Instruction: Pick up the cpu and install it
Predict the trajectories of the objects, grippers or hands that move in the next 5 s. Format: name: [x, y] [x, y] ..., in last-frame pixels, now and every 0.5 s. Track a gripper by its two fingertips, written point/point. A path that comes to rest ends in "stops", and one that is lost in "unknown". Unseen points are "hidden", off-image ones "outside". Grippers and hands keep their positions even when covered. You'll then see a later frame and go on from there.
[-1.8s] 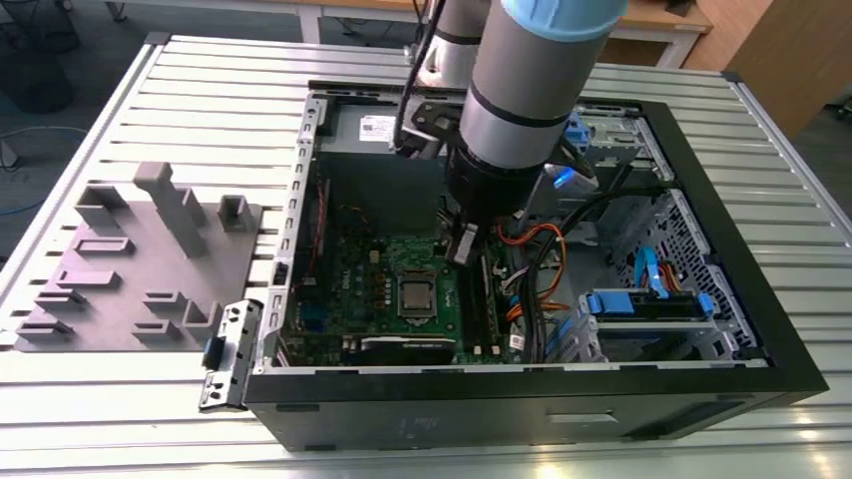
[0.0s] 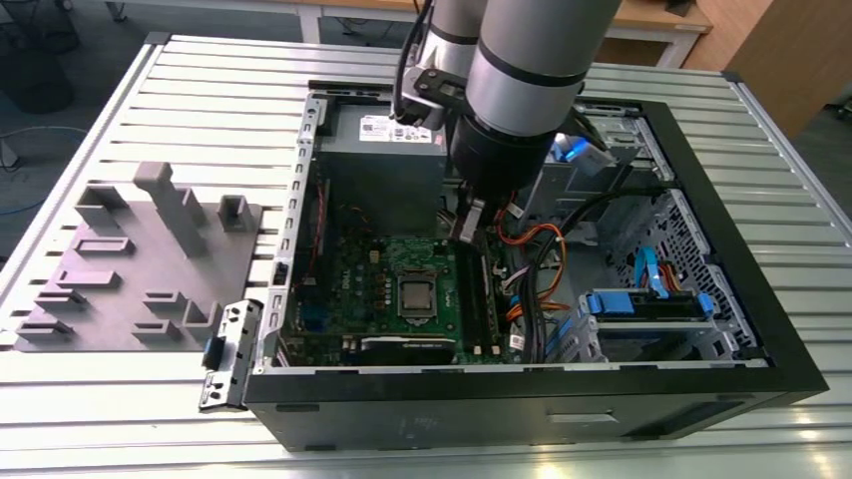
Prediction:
gripper: [467, 254]/[467, 254] [466, 253]/[466, 253] [462, 255]/[462, 255] [461, 257]/[461, 257] [459, 258]/[458, 259] [458, 261]/[458, 261] [456, 262]/[456, 262] [454, 264]/[454, 265] [454, 267]/[454, 268] [455, 270]/[454, 270] [455, 279]/[455, 280]

